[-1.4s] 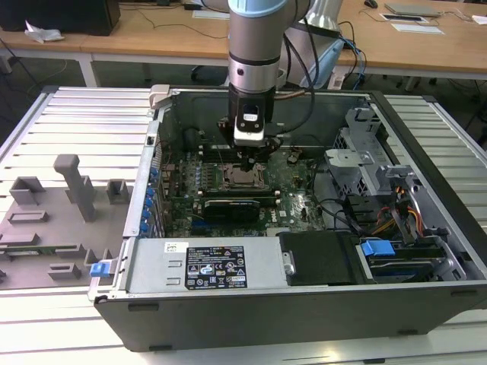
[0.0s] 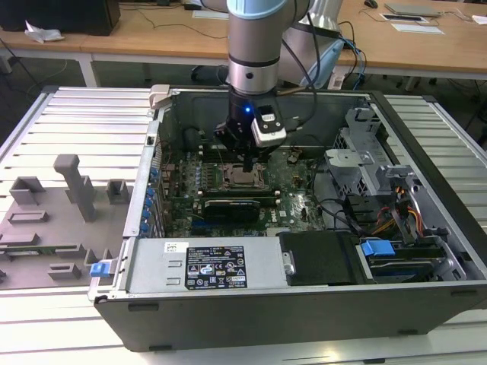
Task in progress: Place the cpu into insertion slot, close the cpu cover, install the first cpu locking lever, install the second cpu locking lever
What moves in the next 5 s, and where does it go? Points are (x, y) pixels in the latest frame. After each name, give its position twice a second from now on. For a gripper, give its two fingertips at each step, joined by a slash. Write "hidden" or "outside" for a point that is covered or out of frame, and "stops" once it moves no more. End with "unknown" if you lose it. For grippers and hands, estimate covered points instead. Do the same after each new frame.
gripper: (249, 170)/(249, 170) (249, 170)/(249, 170) (248, 172)/(248, 172) (243, 174)/(243, 174) (240, 176)/(240, 176) (237, 176)/(237, 176) stops

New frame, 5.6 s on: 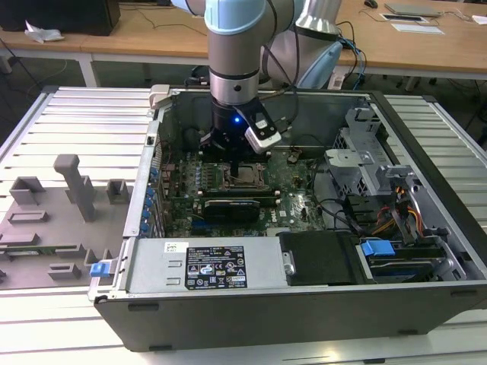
gripper: (235, 175)/(235, 175) (236, 173)/(236, 173) (242, 173)/(242, 173) (245, 173)/(245, 173) (246, 167)/(246, 167) (247, 162)/(246, 162) stops

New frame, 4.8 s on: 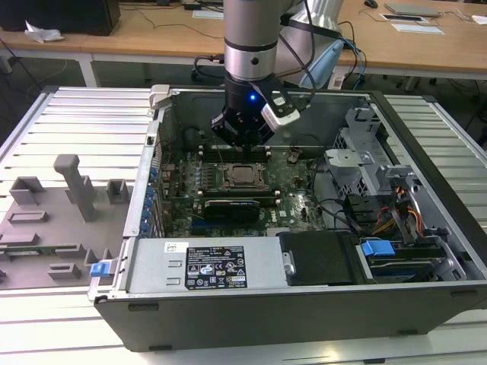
gripper: (247, 161)/(246, 161) (247, 156)/(247, 156) (247, 156)/(247, 156) (245, 156)/(245, 156) (242, 156)/(242, 156) (238, 156)/(238, 156) (233, 156)/(232, 156) (225, 156)/(225, 156) (219, 155)/(219, 155) (214, 155)/(214, 155) (212, 152)/(212, 152)

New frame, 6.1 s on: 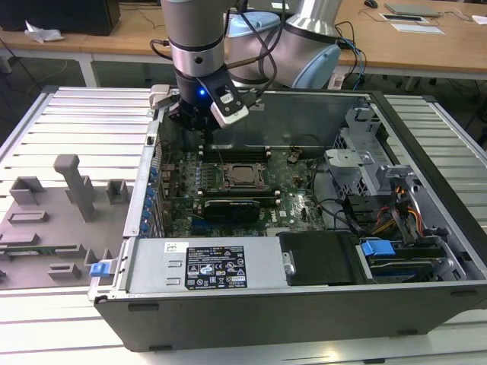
metal cpu locking lever: (220, 154) (221, 154) (223, 154) (225, 154) (233, 156) (239, 157) stops
gripper: (210, 142)/(209, 142) (211, 142)/(210, 142) (216, 142)/(216, 142) (223, 142)/(223, 142) (229, 142)/(228, 142) (234, 142)/(234, 142) (241, 142)/(241, 142) (245, 143)/(244, 143) (246, 144)/(245, 144) (250, 145)/(250, 145) (250, 149)/(250, 149)

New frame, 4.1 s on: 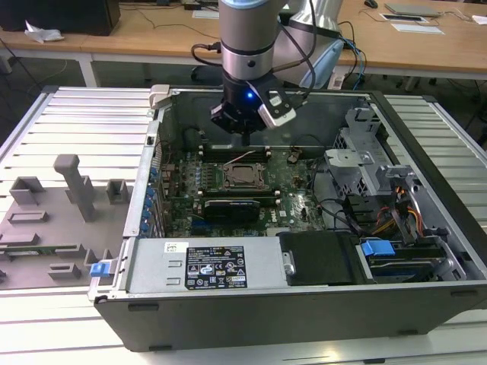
gripper: (246, 144)/(246, 144) (250, 146)/(250, 146) (250, 151)/(250, 151) (250, 153)/(249, 153) (250, 153)/(249, 153) (249, 154)/(249, 154) (251, 155)/(250, 155) (251, 156)/(251, 156) stops

